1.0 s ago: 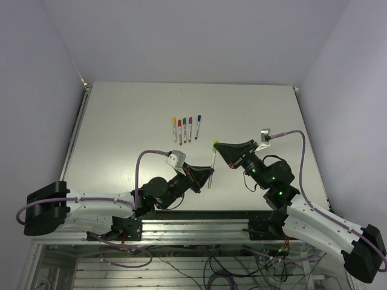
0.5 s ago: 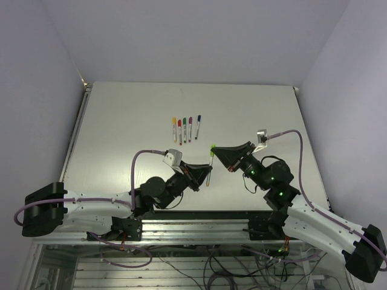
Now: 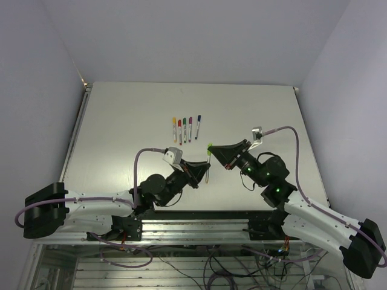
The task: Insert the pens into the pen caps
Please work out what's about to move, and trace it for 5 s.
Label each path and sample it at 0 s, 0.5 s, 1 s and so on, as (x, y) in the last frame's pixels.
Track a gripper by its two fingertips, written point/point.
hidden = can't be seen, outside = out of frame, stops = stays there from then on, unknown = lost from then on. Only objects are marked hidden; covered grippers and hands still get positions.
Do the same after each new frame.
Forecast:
white pen with light green end: (208, 165) (209, 159) (209, 153) (206, 140) (208, 120) (205, 128) (207, 129) stops
light green pen cap: (209, 149) (211, 144) (211, 138) (206, 126) (209, 105) hidden hidden (209, 119) stops
robot's left gripper: (209, 162)/(209, 162) (209, 155)/(209, 155) (211, 151)/(211, 151) (203, 142)/(203, 142) (210, 116)/(210, 116) (208, 127)/(208, 127) (205, 126)/(208, 127) (204, 127)/(207, 127) (199, 117)/(203, 117) (164, 130)/(169, 130) (129, 146)/(133, 145)
robot's right gripper: (209, 148)/(210, 147) (211, 143)/(212, 143) (212, 140)/(213, 139) (220, 139)/(229, 138) (239, 153)/(249, 157) (240, 159)/(250, 164) (239, 163)/(250, 168) (239, 163)/(250, 168) (237, 155)/(250, 159) (271, 139)/(282, 148) (287, 146)/(300, 159)

